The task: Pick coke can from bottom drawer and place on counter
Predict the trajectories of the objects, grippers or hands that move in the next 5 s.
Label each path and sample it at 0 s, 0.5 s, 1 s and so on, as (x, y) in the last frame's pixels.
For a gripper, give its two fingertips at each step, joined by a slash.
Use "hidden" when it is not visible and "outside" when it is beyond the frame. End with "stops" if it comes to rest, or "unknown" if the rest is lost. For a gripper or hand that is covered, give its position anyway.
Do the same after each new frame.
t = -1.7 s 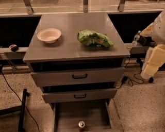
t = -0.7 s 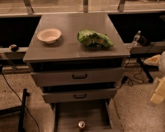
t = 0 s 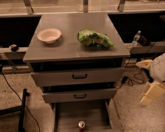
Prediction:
robot gripper with yellow fingers: (136, 64)/(140, 105) (120, 80)/(124, 119) (112, 86)/(117, 124) (107, 92)/(113, 128) (103, 103)/(111, 131) (102, 105)/(110, 131) (97, 105)/(104, 131) (92, 105)/(96, 131) (87, 107)/(90, 131) (86, 108)/(90, 131) (83, 112)/(86, 131)

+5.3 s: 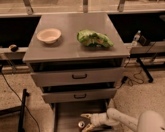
red coke can: (81, 126) (81, 126) (81, 125) (82, 123) (87, 116) (88, 115) (88, 114) (86, 109) (86, 105) (86, 103) (88, 95)
robot gripper with yellow fingers: (81, 115)/(82, 131) (80, 117)/(81, 130) (79, 118)/(79, 129) (79, 117)/(80, 127) (84, 110)/(84, 121) (85, 109)/(86, 120) (84, 109)/(85, 120) (83, 103)/(82, 115) (84, 98)/(81, 110) (85, 95)/(81, 107) (86, 86)/(82, 99)

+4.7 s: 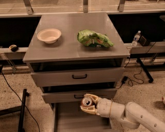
red coke can: (86, 103) (89, 90) (91, 78) (90, 65) (82, 51) (77, 47) (71, 43) (68, 40) (68, 41) (70, 41) (71, 41)
robot gripper with yellow fingers: (85, 95)/(81, 107) (87, 82)/(83, 94) (88, 69)/(85, 82) (86, 55)/(83, 69) (77, 39)/(75, 54) (72, 35)/(69, 48) (68, 32)/(64, 42) (64, 30)/(60, 38) (64, 31)/(59, 39) (70, 24)/(60, 39) (81, 10)/(64, 38)

